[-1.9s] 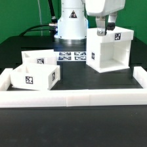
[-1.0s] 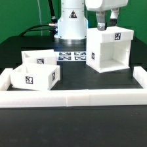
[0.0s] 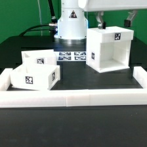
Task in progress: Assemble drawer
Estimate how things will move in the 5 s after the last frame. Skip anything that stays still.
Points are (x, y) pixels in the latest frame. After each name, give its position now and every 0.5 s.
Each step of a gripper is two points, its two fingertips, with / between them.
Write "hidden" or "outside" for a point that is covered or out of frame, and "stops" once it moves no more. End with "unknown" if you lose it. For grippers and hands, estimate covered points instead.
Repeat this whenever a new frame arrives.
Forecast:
white drawer housing: (109, 49) (109, 49) (109, 49) (109, 49) (109, 49) (109, 49) (108, 49) (106, 49) (104, 54) (102, 59) (107, 65)
gripper: (106, 28)/(127, 26) (111, 24)/(131, 22) (110, 24)/(130, 22) (116, 29)/(133, 27) (116, 34)/(133, 32) (120, 34)/(125, 33) (122, 34)/(123, 34) (120, 34)/(121, 34) (116, 37)/(118, 37) (116, 42)/(117, 42) (124, 46)/(125, 46)

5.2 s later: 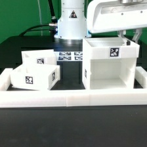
white drawer housing: (110, 67) (111, 66) (111, 64) (111, 63) (113, 62) (116, 62) (121, 63) (127, 66) (129, 68) stops
gripper: (129, 48)/(130, 48) (130, 47)/(132, 47) (131, 47)/(133, 47) (131, 47)/(133, 47) (129, 46)/(131, 45) (129, 45)/(130, 45) (129, 47)/(130, 47) (134, 53)/(135, 53) (138, 55)/(138, 55) (136, 56)/(141, 58) (129, 50)/(145, 50)

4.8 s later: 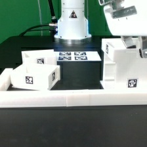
gripper: (133, 54)/(145, 56) (120, 39)/(141, 37) (119, 31)/(143, 27) (94, 30)/(119, 25) (57, 35)/(81, 30) (49, 40)/(73, 36) (43, 53)/(68, 52) (40, 60)/(64, 60) (42, 67)/(66, 68) (41, 77)/(65, 78) (42, 78)/(64, 80)

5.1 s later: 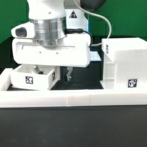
white drawer with knob: (35, 76) (35, 76) (34, 76) (35, 76) (38, 74) (44, 76) (53, 78) (58, 79) (63, 80) (69, 80) (75, 81)
gripper: (42, 78)/(64, 80) (49, 79)/(57, 79) (52, 79)/(54, 79) (54, 76)/(56, 76) (56, 73)/(58, 73) (58, 73)/(59, 73) (61, 75)/(62, 74) (61, 75)/(62, 75) (61, 76)/(62, 75) (67, 77)/(67, 76) (68, 78)/(68, 77)

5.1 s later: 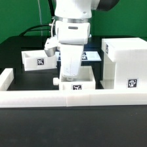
white drawer with knob: (76, 81) (84, 81) (88, 81) (93, 82) (95, 81) (96, 81) (97, 81) stops
gripper: (68, 78)/(68, 78) (77, 78)/(77, 78) (77, 79)/(77, 78) (83, 80)/(83, 79) (85, 80)/(85, 79) (88, 80)/(88, 79) stops

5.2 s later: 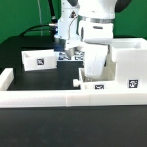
white drawer with knob: (97, 81) (97, 81) (97, 81) (97, 81) (97, 81) (97, 81) (97, 81) (97, 81) (100, 81) (105, 81) (107, 81)
gripper: (88, 80)/(87, 78) (89, 76)/(87, 67) (75, 65)/(74, 57) (58, 71)/(57, 61) (48, 75)/(48, 65) (52, 82)/(54, 70) (69, 84)/(69, 71) (70, 84)/(69, 72) (72, 90)/(71, 77) (87, 90)/(84, 76) (86, 90)/(84, 76)

